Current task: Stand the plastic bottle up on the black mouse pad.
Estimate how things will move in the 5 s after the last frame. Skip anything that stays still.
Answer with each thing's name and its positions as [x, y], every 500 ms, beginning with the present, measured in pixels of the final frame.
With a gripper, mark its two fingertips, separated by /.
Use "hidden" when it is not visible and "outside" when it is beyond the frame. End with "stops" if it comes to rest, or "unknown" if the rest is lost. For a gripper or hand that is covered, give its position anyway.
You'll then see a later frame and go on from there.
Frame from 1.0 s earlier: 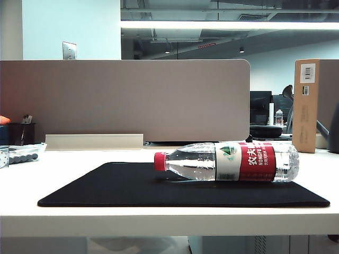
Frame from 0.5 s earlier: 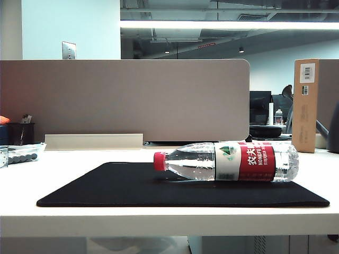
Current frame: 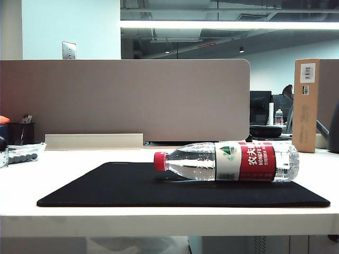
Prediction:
clear plastic water bottle with red cap and label: [228, 161] [228, 161] [228, 161] [228, 161] [228, 161] [215, 142] [182, 113] [187, 101] [186, 108] [185, 114] [182, 115]
robot's left gripper: [4, 147]/[4, 147] [14, 141]/[14, 141] [12, 105]/[12, 105] stops
robot's right gripper: outside outside [248, 52]/[257, 58] [180, 119]/[192, 119] [187, 170]/[192, 159] [177, 153]/[185, 151] [150, 72]/[159, 81] [170, 71]/[181, 78] [172, 85]/[182, 90] [167, 85]/[186, 96] [168, 45]/[192, 65]

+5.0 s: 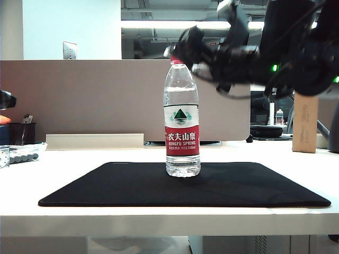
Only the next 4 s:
robot's left gripper: [11, 103]/[11, 103] outside outside stops
robot's right gripper: [167, 48]/[191, 68] outside outside outside [273, 53]/[274, 53] [282, 81]/[283, 81] outside outside outside

